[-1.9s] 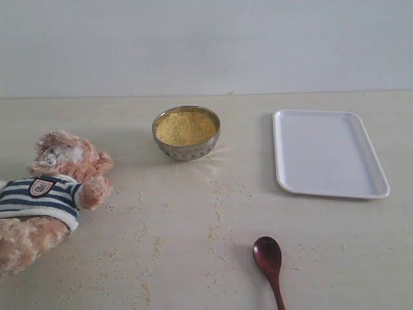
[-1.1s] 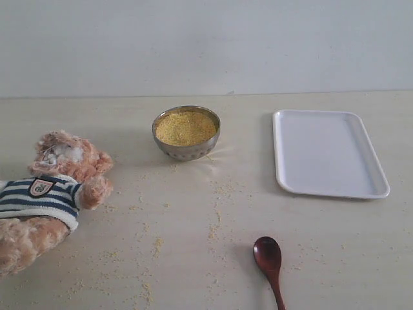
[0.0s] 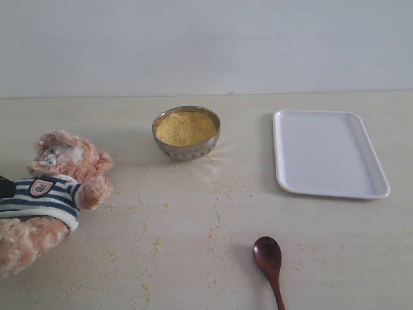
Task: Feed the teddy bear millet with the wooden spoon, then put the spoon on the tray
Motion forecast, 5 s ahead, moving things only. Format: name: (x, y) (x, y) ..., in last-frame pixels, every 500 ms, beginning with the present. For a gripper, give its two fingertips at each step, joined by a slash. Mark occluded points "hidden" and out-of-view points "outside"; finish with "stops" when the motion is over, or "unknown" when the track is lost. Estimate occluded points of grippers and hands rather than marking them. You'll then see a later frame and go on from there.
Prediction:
teddy bear in striped sweater: (44, 200) (44, 200) (59, 202) (74, 204) (75, 206) (72, 195) (52, 153) (48, 166) (50, 170) stops
robot's left gripper: outside/(17, 191) (11, 226)/(35, 185) (34, 207)/(42, 170) (55, 207)/(65, 176) (65, 210)/(71, 197) (66, 201)/(69, 194) (14, 135)/(16, 127) (20, 165)/(21, 156) (21, 169)/(22, 159) stops

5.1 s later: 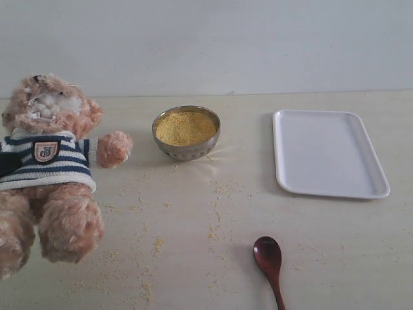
teddy bear in striped sweater: (50, 170) (50, 171) (50, 174) (51, 180) stops
robot's right gripper: outside outside (372, 196)/(373, 195) (279, 280)/(280, 279) (291, 304)/(301, 291) outside/(309, 279) outside/(311, 281) outside/(319, 278) outside/(315, 278) outside/(316, 267) outside/(319, 270)

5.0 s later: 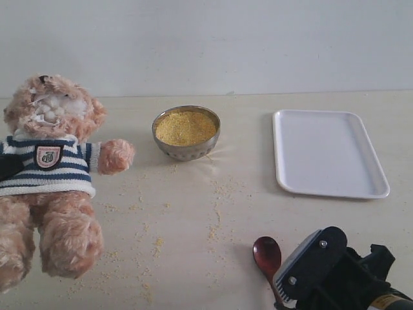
teddy bear in striped sweater: (50, 178) (50, 178) (50, 179) (50, 177) (50, 177) (49, 176) (49, 176) (49, 176) (47, 183) (46, 187) (46, 187)
dark red wooden spoon: (273, 276) (278, 277) (285, 276) (286, 276) (283, 278) (285, 270) (268, 214) (251, 110) (227, 100) (219, 111) (218, 115)
robot's left gripper: (21, 169)/(23, 162) (21, 169)/(23, 162) (21, 170)/(24, 162) (21, 169)/(23, 161) (21, 169)/(23, 161) (21, 168)/(23, 160) (20, 168)/(23, 160) (20, 168)/(23, 160) (19, 172)/(22, 164) (16, 177)/(20, 170) (17, 177)/(20, 170)
robot's right gripper: outside/(319, 270) outside/(320, 273) outside/(342, 272) outside/(332, 297) outside outside/(321, 304) (268, 252)/(277, 242) (257, 99)/(264, 92) (244, 100)/(247, 92) (234, 114)/(234, 106) (231, 120)/(229, 113)

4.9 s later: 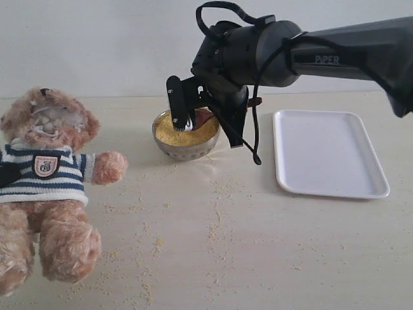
teddy bear in striped sweater: (46, 187) (46, 187) (46, 187) (49, 187) (56, 192) (62, 196) (64, 200) (77, 213) (77, 209) stops
dark red wooden spoon: (218, 113) (216, 124) (210, 127) (213, 124) (211, 125) (198, 122) (194, 104) (165, 108) (134, 116) (127, 114) (116, 121)
robot's left gripper: (16, 177)/(20, 170) (17, 177)/(20, 170) (17, 177)/(20, 170) (17, 177)/(20, 170) (30, 179)/(34, 173) (37, 183)/(40, 176) (40, 194)/(43, 184) (63, 218)/(64, 206) (65, 216)/(66, 204) stops
robot's right gripper: (230, 116)/(229, 108) (229, 128)/(228, 121) (221, 132)/(222, 125) (209, 125)/(212, 118) (220, 134)/(224, 130) (209, 131)/(213, 127) (203, 113)/(207, 110) (177, 116)/(181, 111) (149, 124)/(152, 115) (143, 122)/(144, 112) (134, 130)/(134, 120)

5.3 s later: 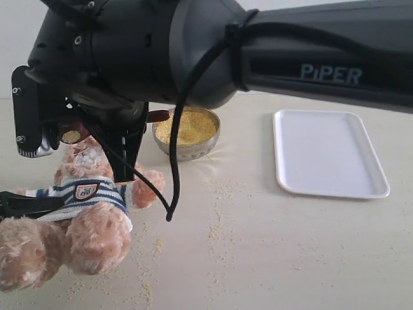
dark red wooden spoon: (111, 125) (116, 147) hidden hidden hidden (166, 48) (238, 78) (232, 102) (227, 105) (223, 108) (220, 122)
robot's right gripper: (126, 128)/(125, 117) (141, 141)/(138, 131) (120, 133)/(117, 122) (127, 129)/(122, 119) (126, 111)/(123, 100) (205, 53)/(208, 42) (232, 100)/(234, 92) (243, 103)/(243, 95) (236, 111)/(235, 104) (235, 111)/(235, 104) (234, 130)/(233, 123)

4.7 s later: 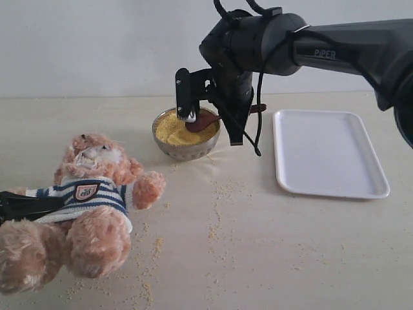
dark red wooden spoon: (223, 116) (218, 127) (210, 129) (209, 132) (208, 133) (208, 133) (205, 130) (198, 124) (174, 130) (135, 120) (125, 131)
robot's right gripper: (234, 120)/(234, 113) (230, 132)/(230, 125) (220, 135)/(221, 128) (220, 139)/(222, 133) (219, 134)/(222, 128) (221, 141)/(225, 135) (217, 138)/(221, 132) (205, 131)/(209, 126) (198, 134)/(203, 128) (143, 134)/(147, 125) (143, 149)/(147, 140)

